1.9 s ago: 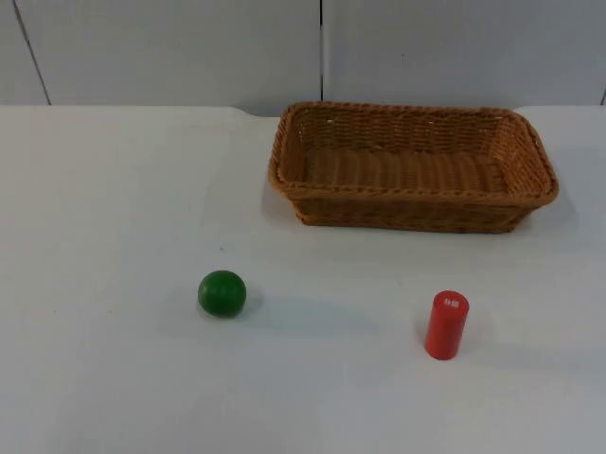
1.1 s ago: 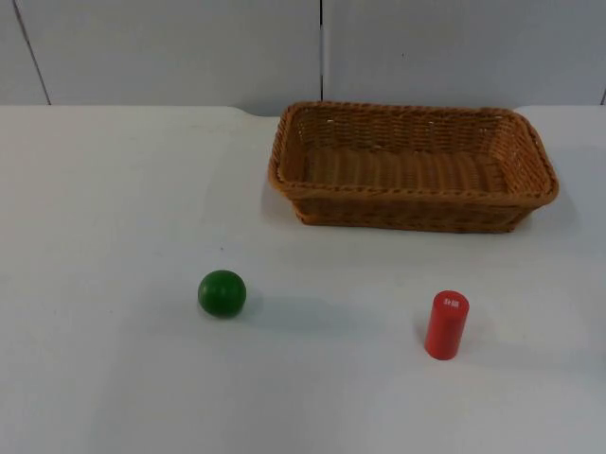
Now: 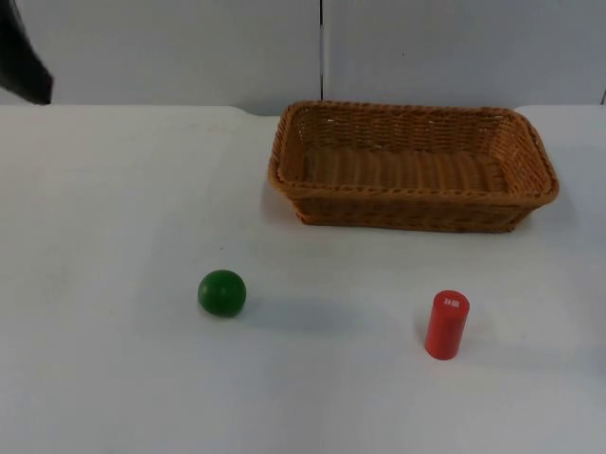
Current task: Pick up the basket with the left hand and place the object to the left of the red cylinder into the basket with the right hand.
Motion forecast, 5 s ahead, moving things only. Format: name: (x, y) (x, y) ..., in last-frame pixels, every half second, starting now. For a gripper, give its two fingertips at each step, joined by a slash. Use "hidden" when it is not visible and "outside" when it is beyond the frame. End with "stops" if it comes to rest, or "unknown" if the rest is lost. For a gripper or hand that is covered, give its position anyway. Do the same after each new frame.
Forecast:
brown wicker basket: (413, 166) (413, 166) (413, 166) (418, 171) (425, 171) (418, 91) (391, 19) (325, 28) (156, 96) (30, 141) (11, 128)
robot's left gripper: outside/(31, 93) (186, 92)/(255, 90) (250, 145)/(311, 143) (276, 174)/(320, 173) (303, 160)/(311, 159) (308, 85)/(316, 82) (241, 10)/(249, 5) (187, 66)/(196, 62) outside outside outside
robot's right gripper: outside outside outside outside outside outside outside outside outside outside (527, 275)/(594, 206)

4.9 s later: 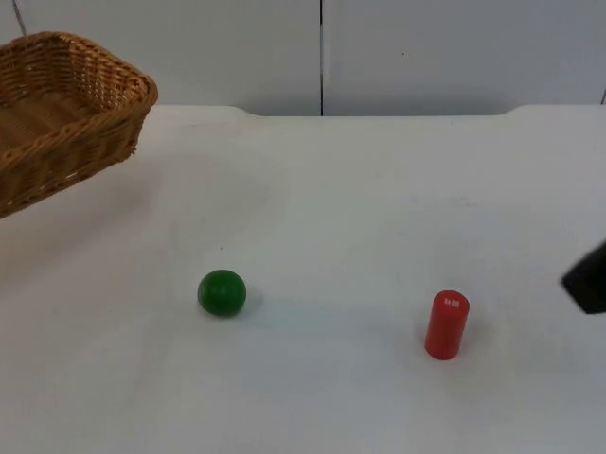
brown wicker basket: (11, 129) (8, 126) (5, 123) (5, 123) (5, 123) (6, 123) (7, 124) (11, 129) (12, 131) (57, 147) (131, 186)
green ball: (222, 293) (222, 293) hidden hidden (222, 238) (153, 119) (85, 0) (61, 88) (28, 142) (33, 179) (95, 218)
robot's left gripper: outside outside outside outside outside outside outside outside outside outside (7, 237)/(16, 229)
robot's right gripper: outside (324, 253)/(390, 191) (214, 305)/(268, 241) (196, 326)/(238, 277) (212, 244)/(239, 215) (211, 126)/(244, 97) outside (40, 111)/(84, 90) (14, 27)/outside outside outside

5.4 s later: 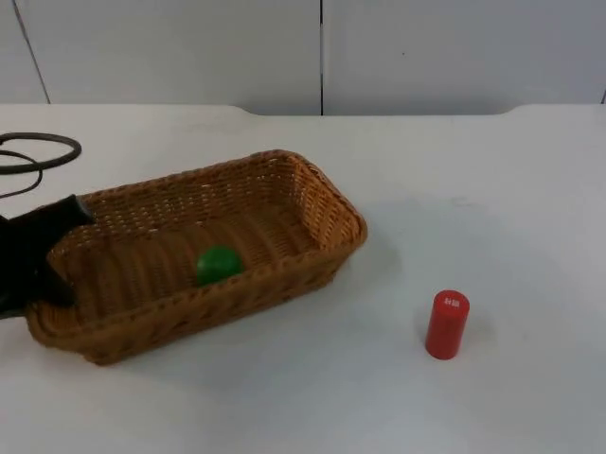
green ball: (220, 268) (250, 265) (201, 283) (205, 282) stops
robot's left gripper: (50, 305)/(65, 295) (2, 267)/(82, 220) outside outside outside outside outside outside stops

